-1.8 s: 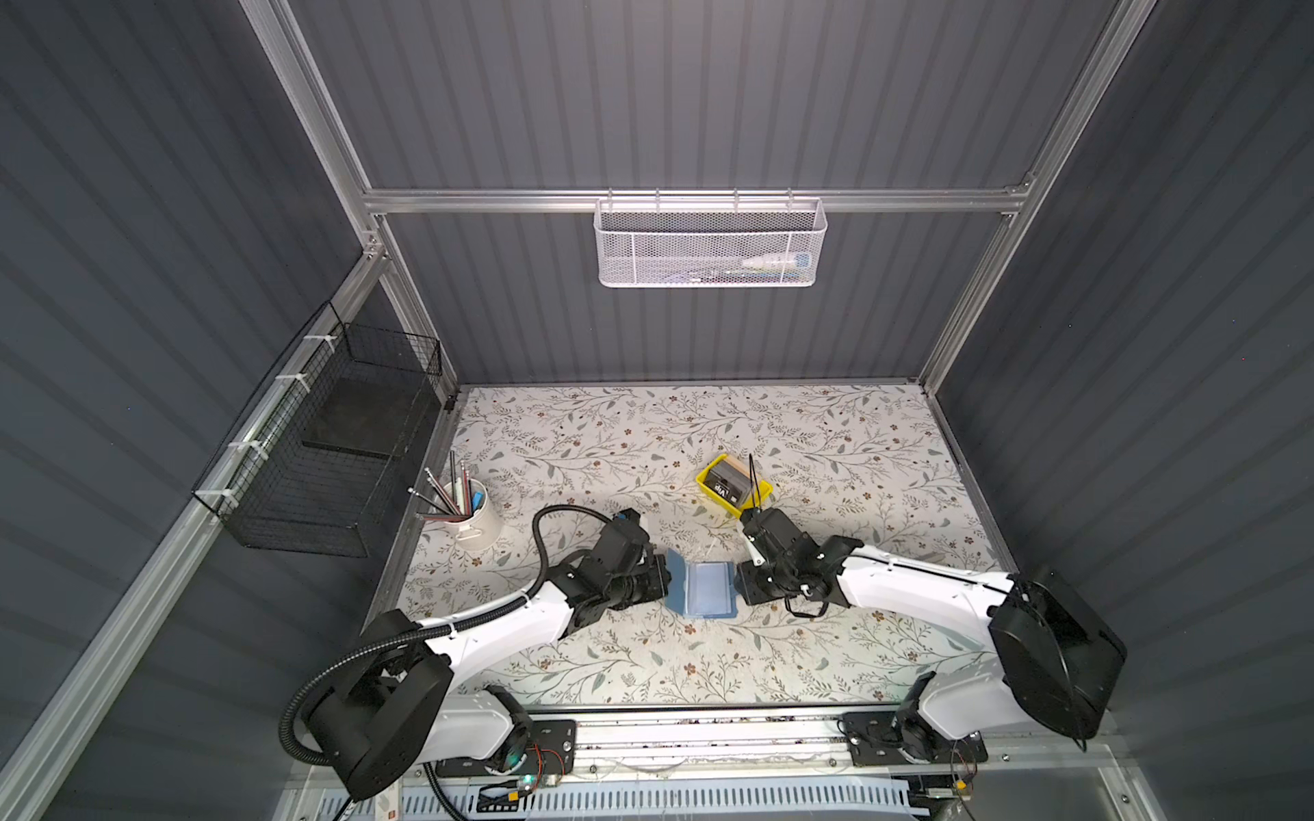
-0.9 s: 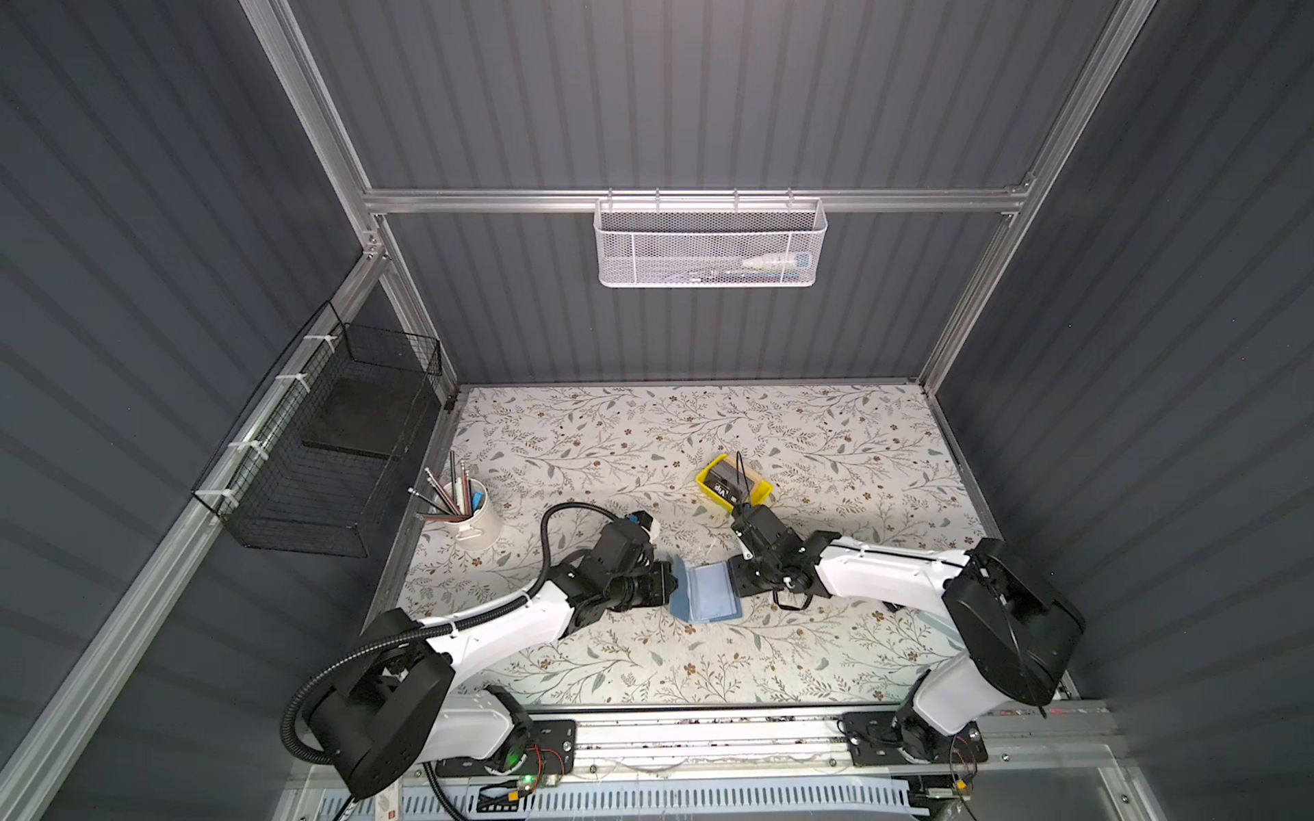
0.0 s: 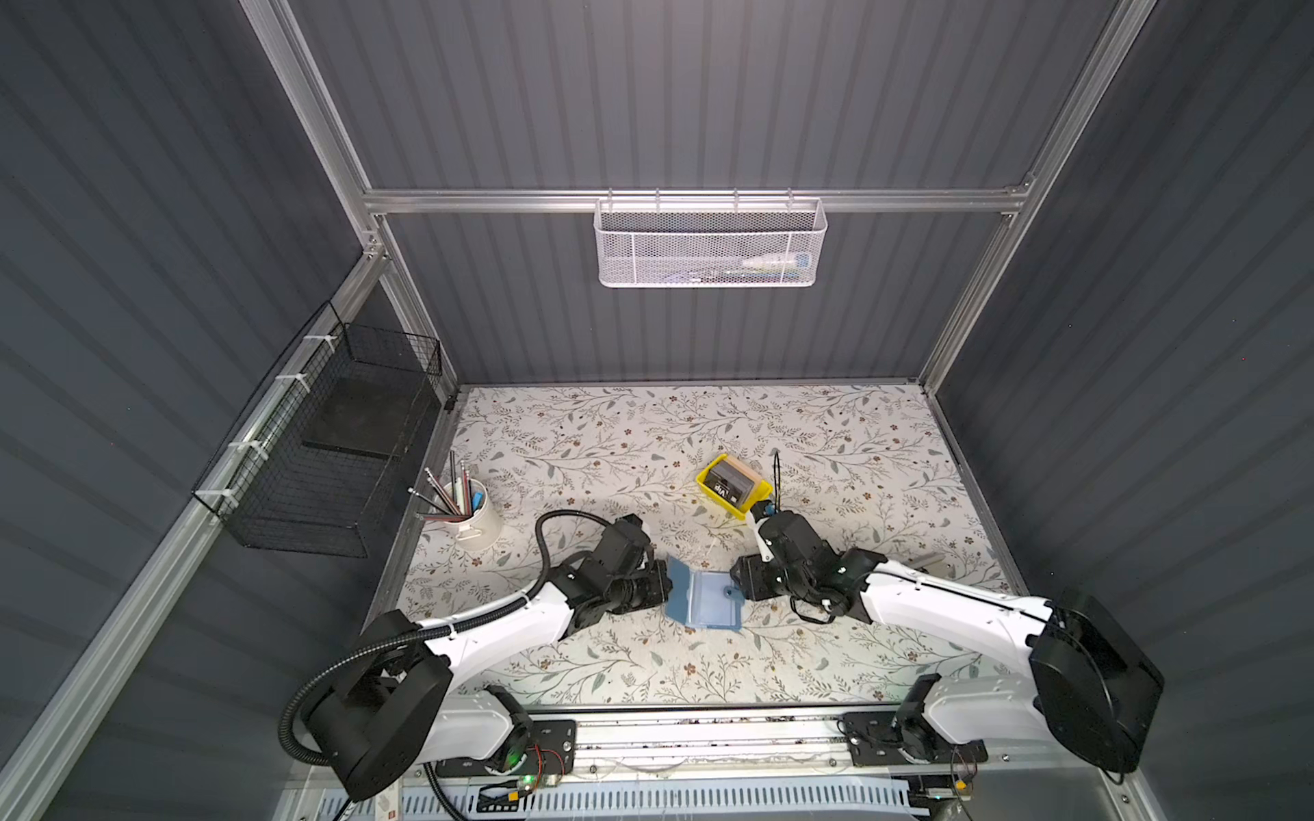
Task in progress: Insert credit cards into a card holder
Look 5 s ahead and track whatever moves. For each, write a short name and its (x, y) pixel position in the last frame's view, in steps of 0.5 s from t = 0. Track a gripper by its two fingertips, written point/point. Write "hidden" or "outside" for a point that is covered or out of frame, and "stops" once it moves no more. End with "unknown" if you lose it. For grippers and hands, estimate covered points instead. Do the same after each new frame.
robot's left gripper: (669, 584)/(669, 584) (667, 584)/(667, 584) (665, 582)/(666, 582) (662, 581)/(663, 581) (665, 582)/(665, 582) (667, 585)/(668, 585) (667, 585)/(668, 585) (667, 585)/(668, 585) (661, 581)/(674, 578) (680, 567)/(690, 565) (680, 582)/(689, 581)
robot's right gripper: (731, 573)/(754, 569) (716, 588)/(751, 580) (748, 581)/(778, 576) (765, 591)/(795, 588) (762, 579)/(788, 578) (724, 574)/(737, 572) (744, 589)/(755, 588) stops

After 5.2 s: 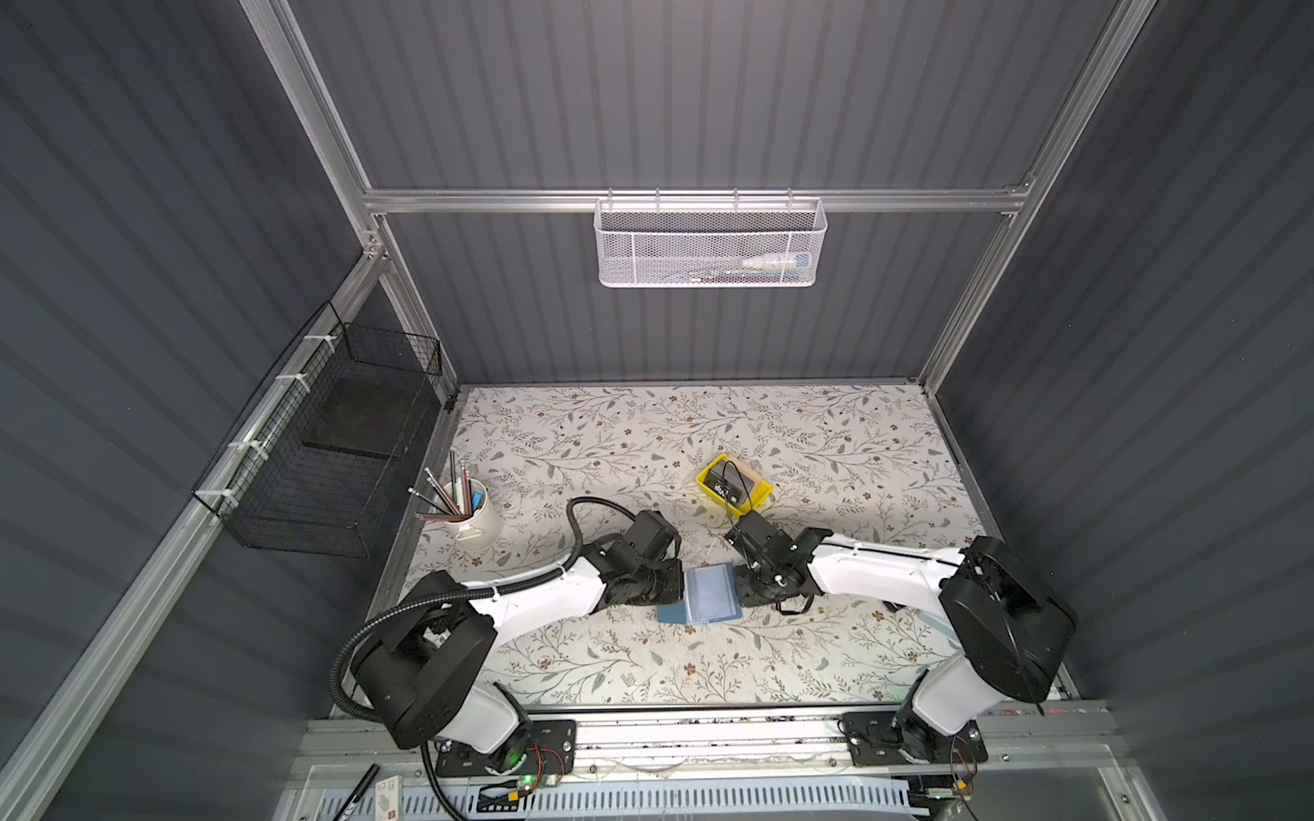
robot's left gripper: (674, 587)/(682, 587) (669, 592)/(685, 591) (673, 592)/(697, 590) (674, 588)/(702, 586) (675, 586)/(705, 584) (677, 589)/(708, 587) (682, 589)/(714, 588) (683, 588)/(714, 587) (683, 588)/(714, 586) (680, 588)/(711, 585) (676, 559)/(706, 554)
robot's right gripper: (744, 591)/(754, 588) (741, 584)/(751, 582) (739, 564)/(749, 563) (735, 571)/(748, 569) (739, 578)/(754, 576) (732, 577)/(745, 576) (742, 588)/(757, 587) (745, 585)/(761, 583) (745, 589)/(760, 587) (739, 576)/(753, 574) (748, 534)/(770, 534)

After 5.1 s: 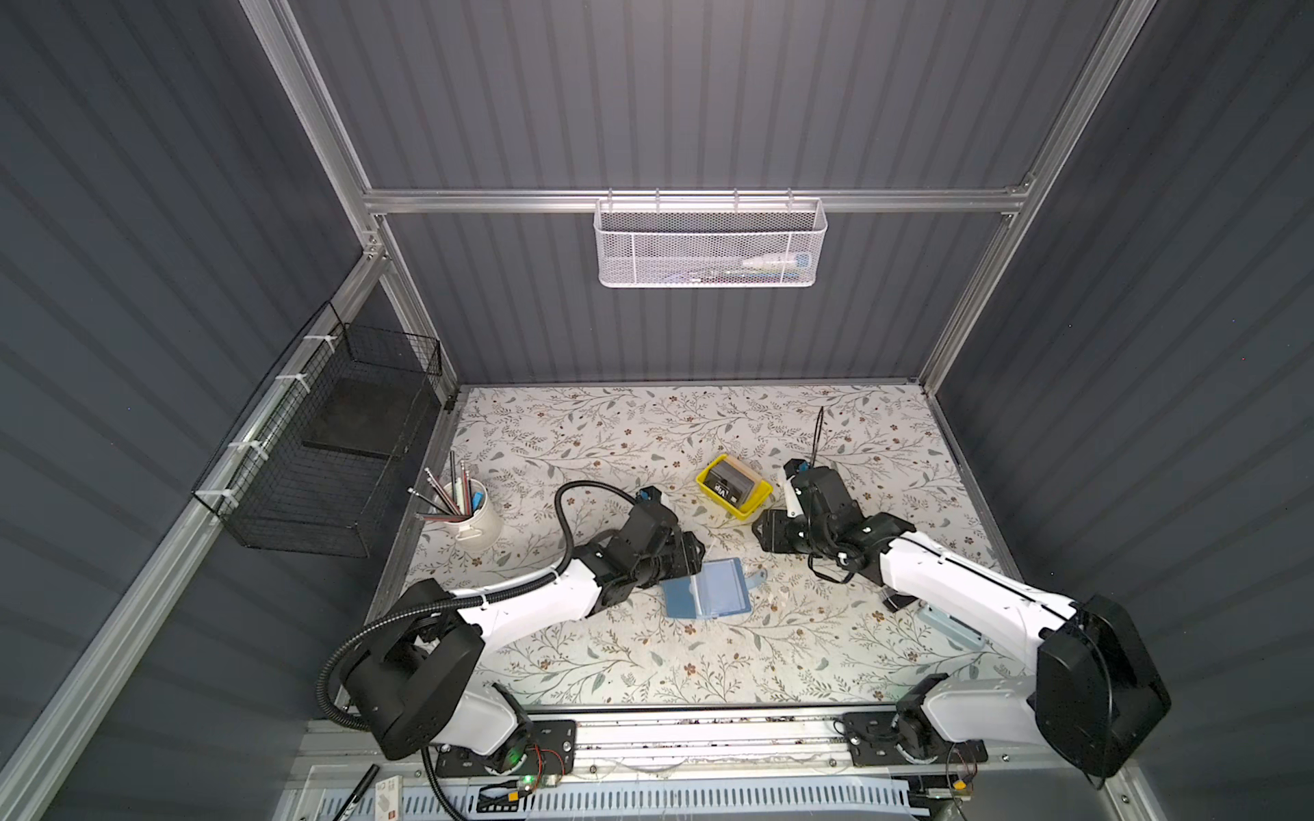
robot's left gripper: (672, 553)/(701, 547) (673, 531)/(700, 527) (679, 520)/(705, 515) (682, 509)/(707, 502) (690, 505)/(714, 497) (694, 505)/(717, 497) (697, 504)/(717, 497) (693, 516)/(708, 511) (691, 514)/(707, 509) (695, 500)/(706, 497) (696, 501)/(698, 501)
robot's right gripper: (753, 528)/(776, 528) (762, 502)/(792, 504) (758, 466)/(793, 472) (753, 460)/(786, 468) (748, 460)/(775, 468) (735, 472)/(759, 479) (730, 494)/(752, 498) (723, 506)/(745, 508) (731, 508)/(756, 512) (749, 510)/(775, 514) (751, 524)/(778, 527)

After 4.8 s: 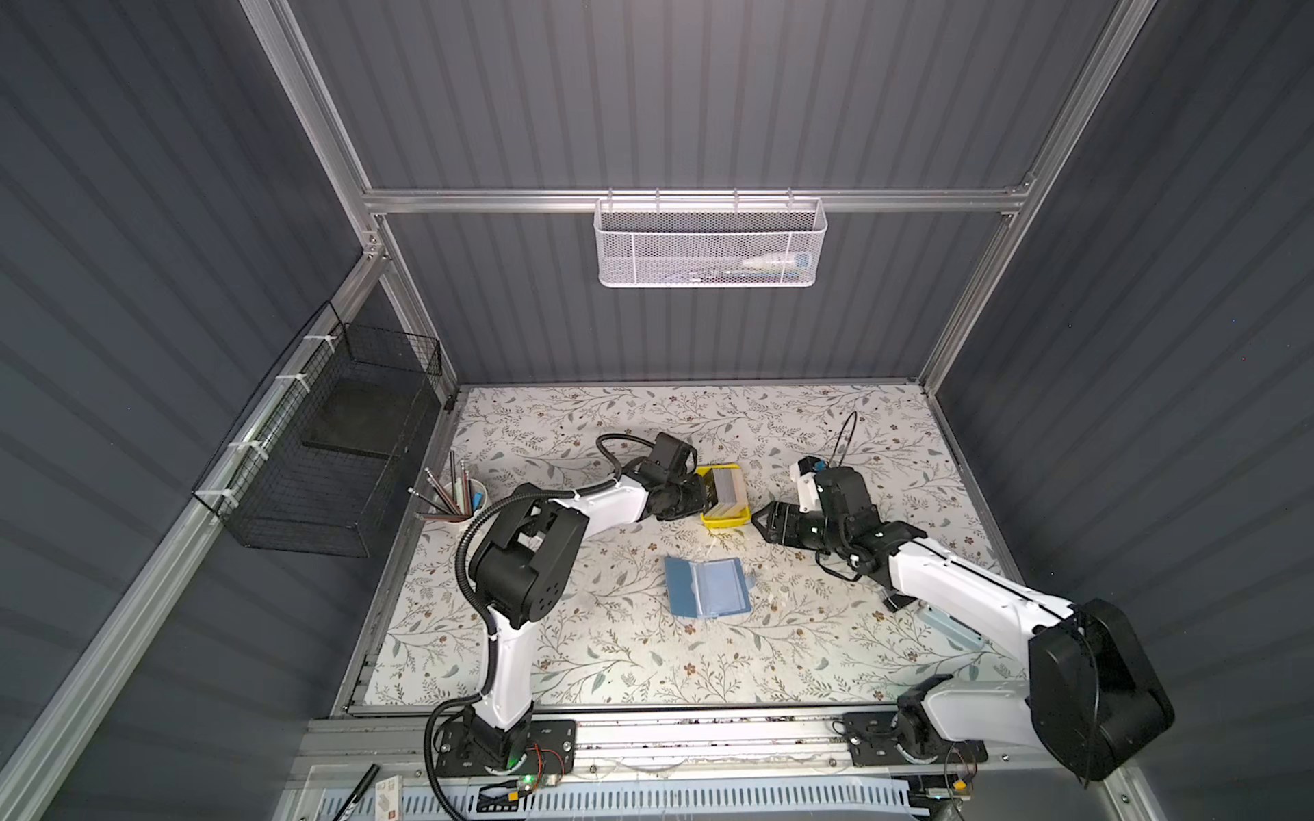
yellow card tray: (723, 495) (706, 503) (710, 523) (712, 522) stops
robot's left gripper: (698, 502)/(703, 500) (686, 508)/(687, 508) (688, 533)/(694, 531) (689, 526)/(693, 525) (689, 522)/(692, 521) (685, 515)/(686, 515) (677, 512)/(688, 508) (667, 498)/(675, 496) (682, 504)/(687, 502) (672, 512)/(680, 510) (671, 517)/(679, 515)
robot's right gripper: (752, 519)/(779, 523) (746, 532)/(775, 534) (745, 536)/(775, 538) (747, 539)/(778, 541) (746, 539)/(777, 541) (742, 536)/(773, 537) (732, 524)/(766, 525) (709, 503)/(751, 503) stops

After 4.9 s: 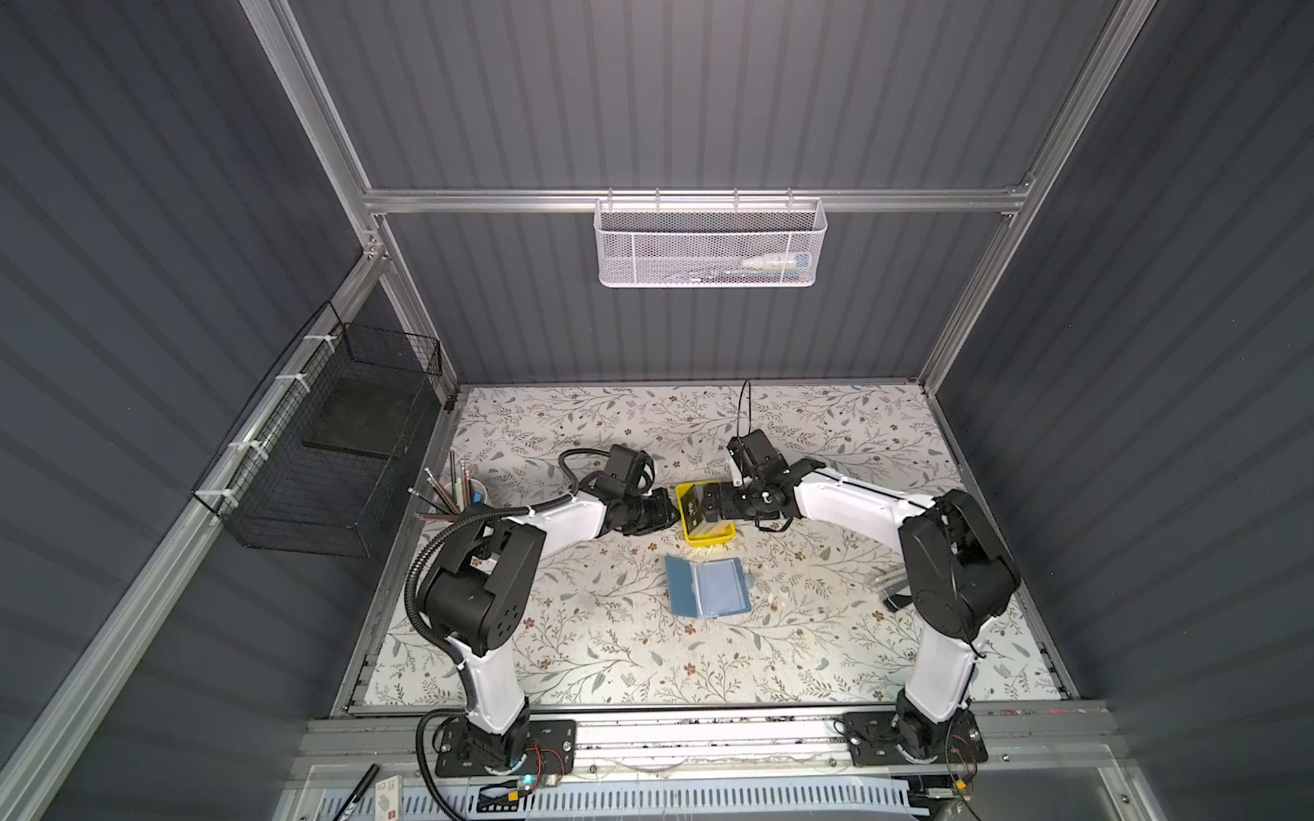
robot's left gripper: (670, 518)/(678, 515) (679, 510)/(688, 507) (687, 508)/(693, 506) (694, 504)/(700, 502) (690, 504)/(696, 502) (683, 513)/(690, 511) stops
robot's right gripper: (702, 508)/(744, 507) (700, 509)/(741, 507) (712, 518)/(754, 517) (712, 516)/(753, 517) (716, 510)/(751, 512) (712, 489)/(736, 491) (714, 488)/(732, 490) (711, 485)/(724, 486) (701, 483)/(711, 484) (694, 490)/(700, 490) (694, 495)/(699, 496)

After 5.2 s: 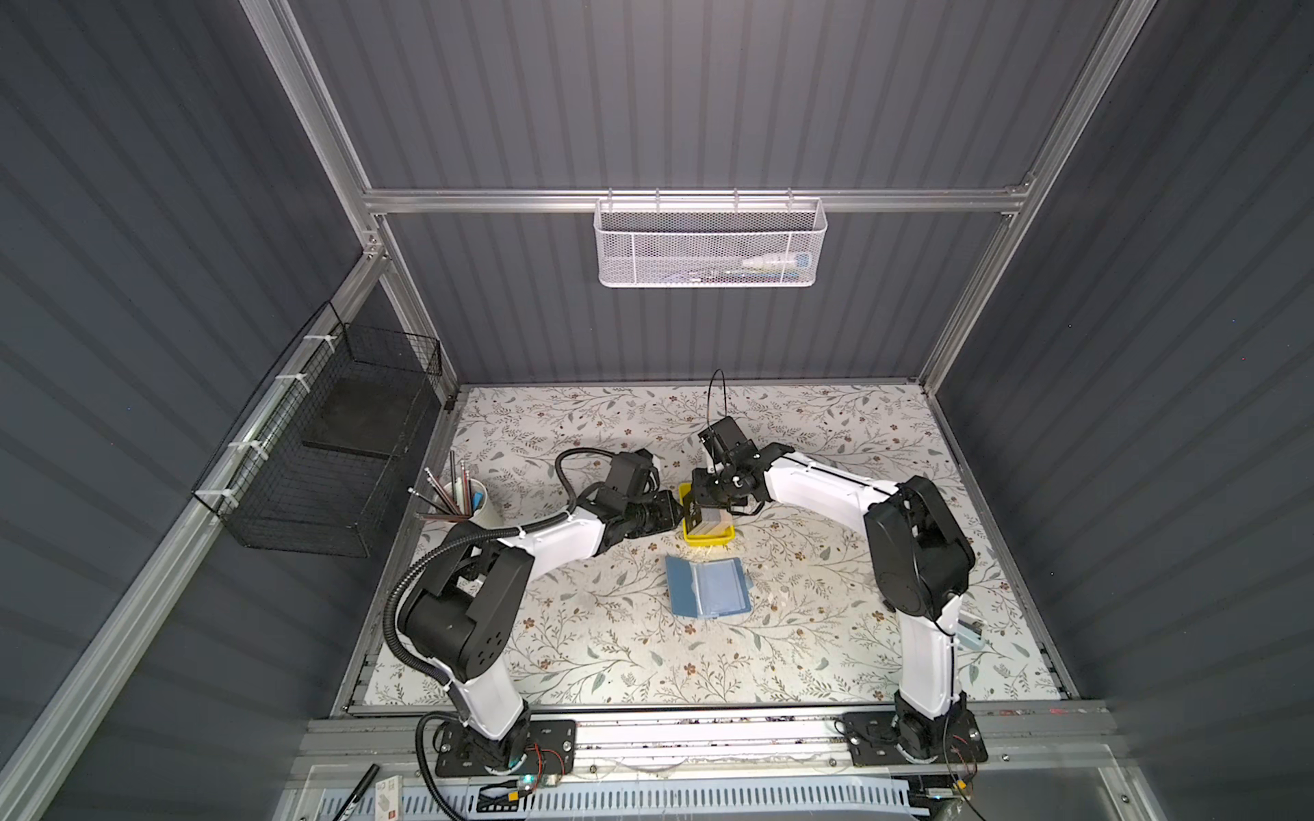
robot's right gripper: (694, 497)/(699, 498) (696, 498)/(698, 498) (697, 498)/(697, 498) (697, 487)/(697, 487) (705, 490)/(705, 490) (715, 493)/(715, 493) (720, 497)/(720, 497) (730, 513)/(733, 513) (739, 546)/(754, 546) stops

